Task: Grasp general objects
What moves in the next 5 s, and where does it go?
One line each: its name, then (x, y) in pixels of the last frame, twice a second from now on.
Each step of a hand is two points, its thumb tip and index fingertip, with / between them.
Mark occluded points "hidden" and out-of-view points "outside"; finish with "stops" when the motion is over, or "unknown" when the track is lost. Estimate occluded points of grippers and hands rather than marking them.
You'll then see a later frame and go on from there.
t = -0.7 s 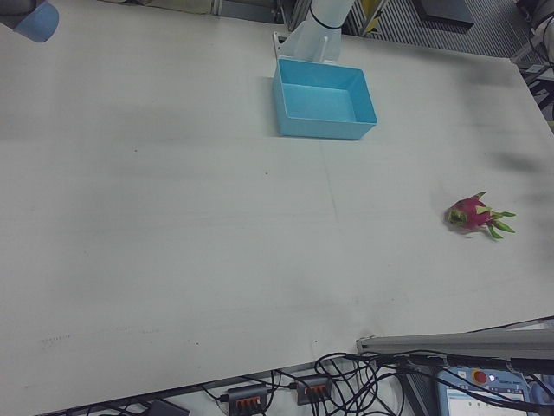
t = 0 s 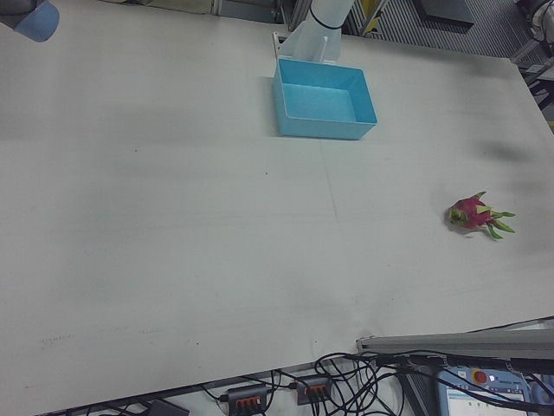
pink dragon fruit: (475, 215) (475, 215) (475, 215) (475, 215) (475, 215) (475, 215) (474, 216) (474, 217) (475, 217) (479, 209) (484, 200)
white five-fingered robot hand: outside (541, 172)/(549, 188) (514, 184)/(520, 203) (480, 200)/(485, 222) (474, 208)/(479, 230) (467, 212)/(471, 233) (459, 214)/(463, 234) (458, 216)/(462, 233) (457, 217)/(465, 231) (462, 204)/(466, 220) (468, 191)/(468, 210)

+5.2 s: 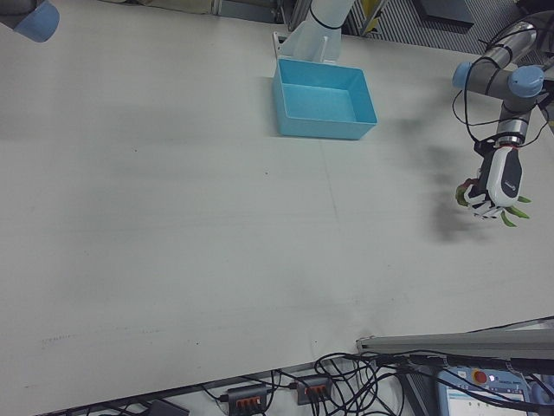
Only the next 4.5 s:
pink dragon fruit: (486, 198) (451, 165) (408, 128) (357, 87) (328, 63) (331, 65) (334, 67) (331, 78) (322, 94) (326, 95)
white five-fingered robot hand: (470, 187)/(468, 206) (442, 143)/(434, 161) (403, 98)/(392, 112) (356, 51)/(343, 62) (327, 23)/(314, 31) (327, 23)/(315, 32) (327, 23)/(316, 33) (331, 25)/(317, 33) (338, 30)/(321, 35) (360, 50)/(347, 56)

